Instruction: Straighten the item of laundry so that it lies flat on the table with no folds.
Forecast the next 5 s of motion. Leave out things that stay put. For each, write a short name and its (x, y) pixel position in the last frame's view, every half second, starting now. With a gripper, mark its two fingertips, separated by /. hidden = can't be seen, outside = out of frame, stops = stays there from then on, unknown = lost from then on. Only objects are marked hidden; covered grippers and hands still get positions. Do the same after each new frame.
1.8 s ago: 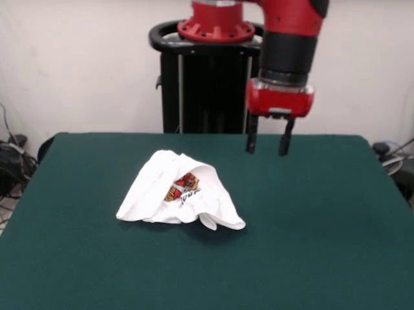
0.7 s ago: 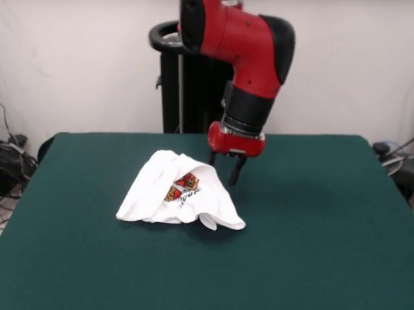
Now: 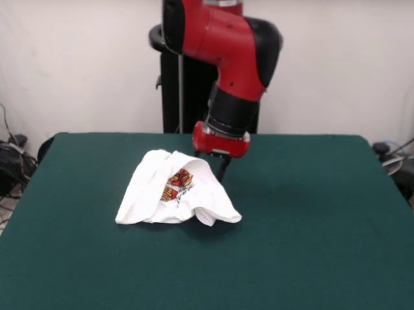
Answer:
gripper: (215, 181)/(197, 179) (220, 141)/(202, 139) (236, 164)/(217, 163) (266, 203)/(248, 202) (254, 185)/(238, 182) (239, 168)/(224, 163) (224, 174)/(209, 169) (218, 187)/(204, 183) (232, 194)/(218, 192) (240, 192)/(227, 189) (253, 182)/(243, 176)

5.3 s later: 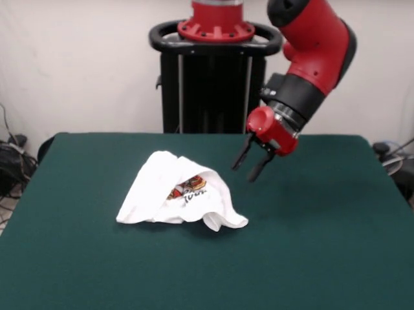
white printed T-shirt: (180, 193) (179, 193) (176, 194) (175, 194) (175, 194) (178, 195) (195, 197) (233, 189) (278, 181) (292, 167) (272, 151)
gripper: (248, 178)/(238, 171) (210, 188)/(197, 180) (188, 203)/(174, 197) (189, 206)/(172, 200) (190, 207)/(171, 203) (193, 208)/(182, 207) (203, 209)/(203, 209) (245, 199)/(245, 199) (306, 181)/(306, 181) (327, 153)/(327, 153) (284, 114)/(284, 114)

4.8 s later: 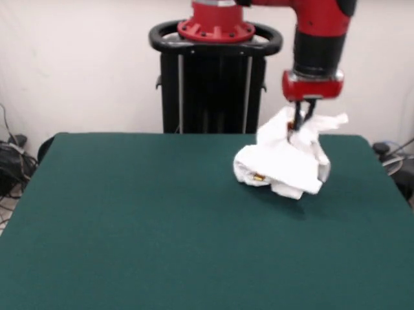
white printed T-shirt: (287, 155) (250, 146) (190, 147) (167, 186) stops
gripper: (306, 128)/(306, 128) (240, 94)/(240, 94) (178, 82)/(178, 82) (128, 73)/(128, 73) (119, 75)/(119, 75) (139, 125)/(139, 125) (186, 183)/(186, 183) (172, 190)/(172, 190) (173, 197)/(173, 197) (182, 209)/(180, 209) (184, 208)/(166, 211)

